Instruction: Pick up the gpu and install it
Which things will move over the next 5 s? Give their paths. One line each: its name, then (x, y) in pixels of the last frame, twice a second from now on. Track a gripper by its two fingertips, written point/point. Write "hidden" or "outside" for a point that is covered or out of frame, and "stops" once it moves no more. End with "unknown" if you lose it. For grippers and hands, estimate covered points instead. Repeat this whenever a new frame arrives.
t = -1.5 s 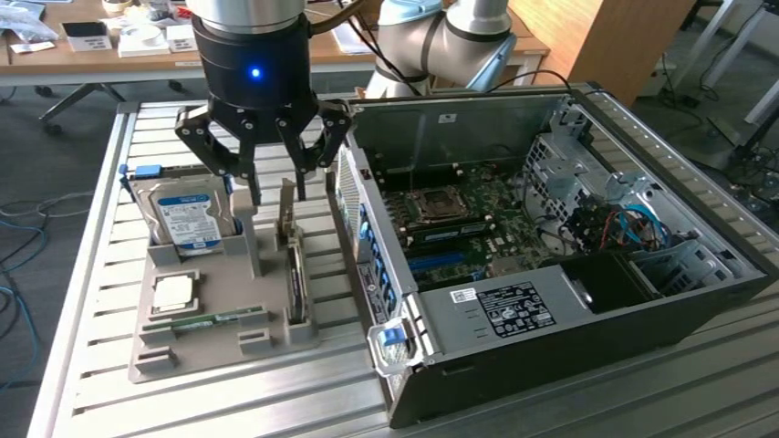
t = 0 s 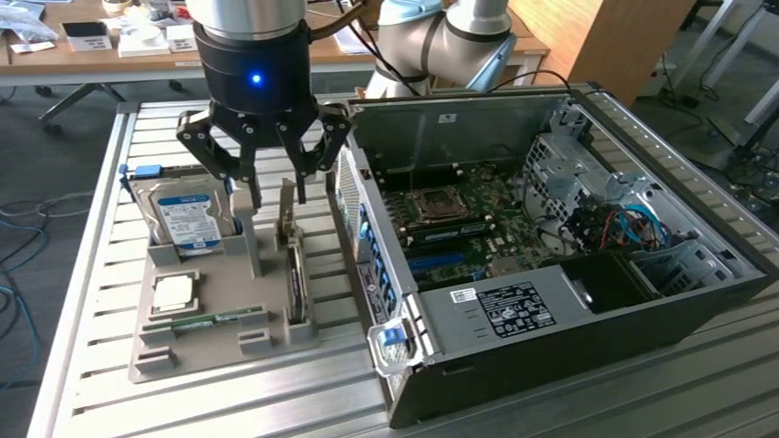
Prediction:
gripper: (300, 197)/(260, 201) (300, 198)/(260, 202) (300, 199)/(260, 203) (301, 203)/(261, 207) (301, 206)/(262, 210) (301, 206)/(262, 211) (301, 207)/(262, 211) (302, 210)/(264, 214) (303, 216)/(265, 220) stops

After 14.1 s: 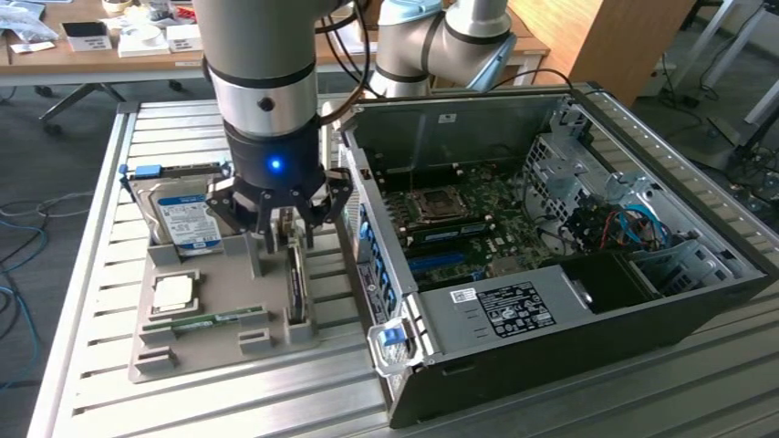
gripper: (309, 240)/(274, 244) (310, 245)/(275, 249) (310, 248)/(276, 252) (310, 250)/(276, 254) (311, 251)/(277, 255) (312, 252)/(278, 256) (312, 255)/(279, 259) (313, 258)/(280, 262) (313, 260)/(280, 265) stops

